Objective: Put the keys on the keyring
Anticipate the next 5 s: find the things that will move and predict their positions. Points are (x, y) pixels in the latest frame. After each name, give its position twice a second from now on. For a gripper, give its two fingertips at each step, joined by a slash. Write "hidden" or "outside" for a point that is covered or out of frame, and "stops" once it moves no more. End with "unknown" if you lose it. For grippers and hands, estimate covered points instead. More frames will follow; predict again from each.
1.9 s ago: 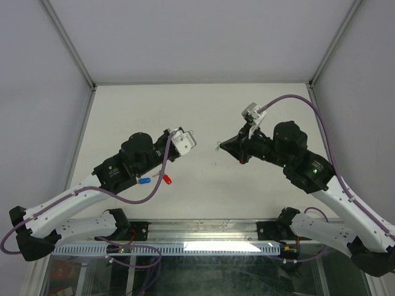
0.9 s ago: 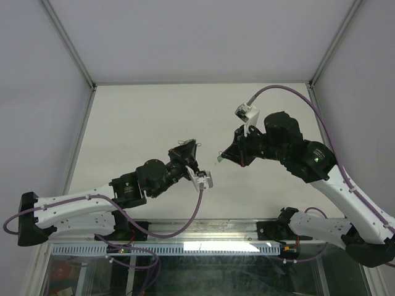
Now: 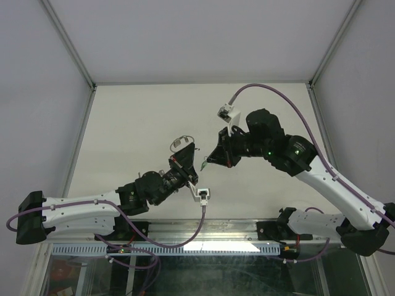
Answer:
key with green tag: (204, 164) (200, 159) (198, 157) (197, 155) (197, 155) (196, 155) (196, 154) (197, 154) (197, 154) stops
robot's right gripper: (208, 159)/(208, 159) (203, 155)/(203, 155) (199, 151)/(199, 151) (199, 149)/(199, 149) (198, 149)/(198, 149) (198, 148)/(198, 148) (198, 148)/(198, 148) (200, 147)/(200, 147) (201, 146)/(201, 146) (200, 148)/(200, 148) (197, 148)/(197, 148)

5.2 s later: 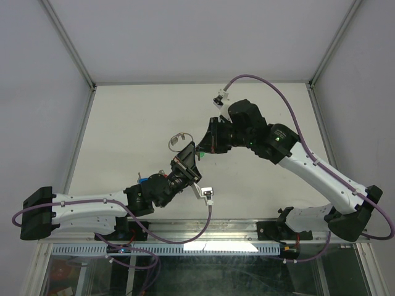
metal keyring: (181, 142) (182, 143) (182, 144) (182, 144) (180, 145) (184, 148) (194, 150) (194, 152) stops
robot's left gripper: (194, 143)/(193, 143) (194, 144)/(194, 144) (194, 144)/(194, 145) (194, 144)/(194, 145) (192, 145)/(192, 145) (194, 146)/(194, 147) (198, 150)/(199, 152) stops
robot's right gripper: (197, 149)/(197, 149) (200, 150)/(200, 150) (201, 151)/(201, 151) (205, 150)/(205, 150) (208, 149)/(208, 149) (214, 143)/(215, 142) (214, 144)/(218, 138) (201, 143)/(204, 139) (197, 149)/(201, 144) (193, 148)/(196, 145) (193, 147)/(193, 147)

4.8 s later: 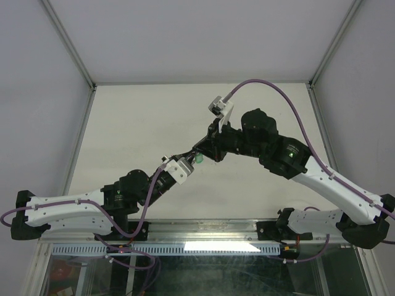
metal keyring: (193, 153) (196, 156) (197, 157) (198, 155) (197, 155) (194, 156) (193, 161) (193, 150) (197, 138) (193, 130) (182, 122)
key with green tag: (199, 158) (203, 157) (203, 156) (202, 155) (204, 157) (201, 162) (203, 163) (200, 158) (202, 149) (198, 144) (188, 135)
robot's left gripper: (197, 150)/(198, 151) (190, 146)/(199, 157) (188, 150)/(198, 162) (197, 155)/(203, 163) (196, 157)/(197, 158) (193, 159)/(193, 161) (189, 165)/(190, 166) (186, 150)/(187, 151) (196, 139)/(197, 140) (192, 131)/(192, 132) (170, 112)/(171, 114)
robot's right gripper: (193, 147)/(193, 147) (196, 145)/(196, 145) (200, 142)/(200, 142) (201, 141)/(201, 141) (202, 141)/(202, 141) (206, 141)/(209, 140) (216, 144)/(226, 139) (218, 157)/(223, 151) (205, 167)/(208, 159) (181, 181)/(183, 175) (145, 183)/(150, 173)

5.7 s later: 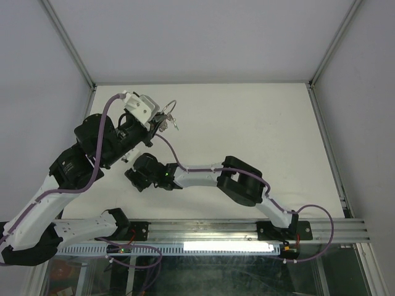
metal keyring: (167, 112) (166, 112) (166, 113) (167, 114) (169, 116) (174, 118) (178, 121) (182, 124) (186, 126) (190, 129) (195, 132)
key with green tag: (175, 123) (174, 124) (173, 125) (173, 127) (176, 128) (180, 129) (185, 131) (189, 132) (193, 133) (198, 134) (202, 136)
robot's left gripper: (165, 115)/(167, 116) (164, 115)/(165, 116) (164, 116)/(166, 117) (165, 117)/(166, 118) (165, 117)/(166, 118) (176, 122)/(177, 123) (188, 131)/(188, 132) (192, 134)/(193, 135) stops
robot's right gripper: (133, 184)/(141, 175) (134, 185)/(140, 178) (141, 181)/(143, 177) (161, 177)/(163, 174) (203, 170)/(206, 168) (211, 156)/(221, 151) (202, 165)/(203, 162) (185, 167)/(187, 162) (186, 152)/(191, 146) (190, 148)/(195, 142) (193, 144)/(198, 139)

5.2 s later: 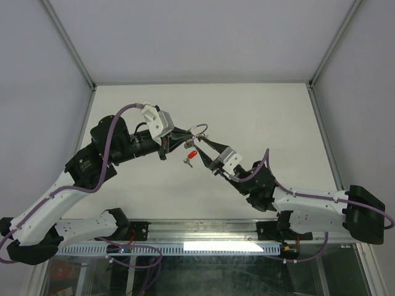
robot's right gripper: (194, 144)/(200, 137) (197, 141)/(202, 136) (198, 140)/(201, 137) (208, 144)/(211, 141) (189, 158)/(189, 158) (190, 145)/(190, 145) (194, 140)/(195, 139) (195, 138)/(197, 137) (195, 137)/(197, 135) stops

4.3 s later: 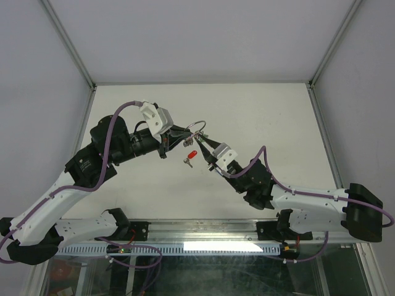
robot's left gripper: (191, 132)/(192, 133) (191, 132)/(192, 133) (191, 132)/(192, 133) (192, 133)/(193, 136) (193, 146)/(201, 156) (179, 140)/(192, 154) (191, 157)/(200, 177) (207, 160)/(213, 179) (211, 158)/(216, 174) (214, 161)/(217, 174) (217, 166)/(218, 174)
robot's right gripper: (195, 137)/(197, 134) (195, 136)/(198, 134) (197, 135)/(198, 134) (202, 143)/(202, 143) (208, 165)/(208, 165) (219, 168)/(219, 168) (222, 171)/(222, 171) (220, 173)/(220, 173) stops

